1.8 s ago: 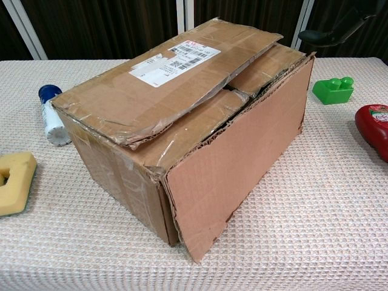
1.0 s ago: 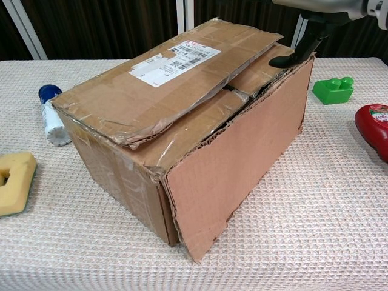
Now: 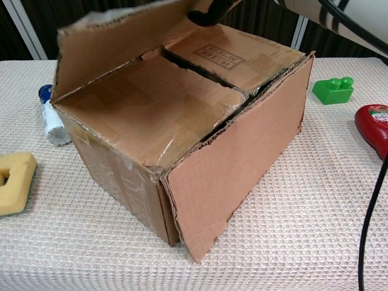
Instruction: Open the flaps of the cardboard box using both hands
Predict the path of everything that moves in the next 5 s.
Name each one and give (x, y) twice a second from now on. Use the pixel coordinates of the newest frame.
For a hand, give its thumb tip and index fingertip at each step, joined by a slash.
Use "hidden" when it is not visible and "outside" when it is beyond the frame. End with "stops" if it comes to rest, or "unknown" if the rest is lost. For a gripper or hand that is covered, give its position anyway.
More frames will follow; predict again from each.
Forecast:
cardboard box: (182, 129) (182, 129) (182, 129) (182, 129) (182, 129) (182, 129) (182, 129) (182, 129) (182, 130) (176, 138) (173, 143)
left robot hand: outside outside outside outside outside outside (180, 17)/(175, 53) (186, 41)/(176, 70) (195, 58)/(186, 82) (193, 39)/(176, 71) outside

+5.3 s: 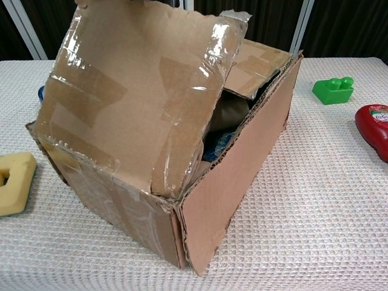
left robot hand: outside outside outside outside (113, 24)/(130, 0) (152, 17)/(191, 0) (170, 72)/(221, 0) (176, 75)/(233, 0) (198, 23)/(236, 0) outside outside

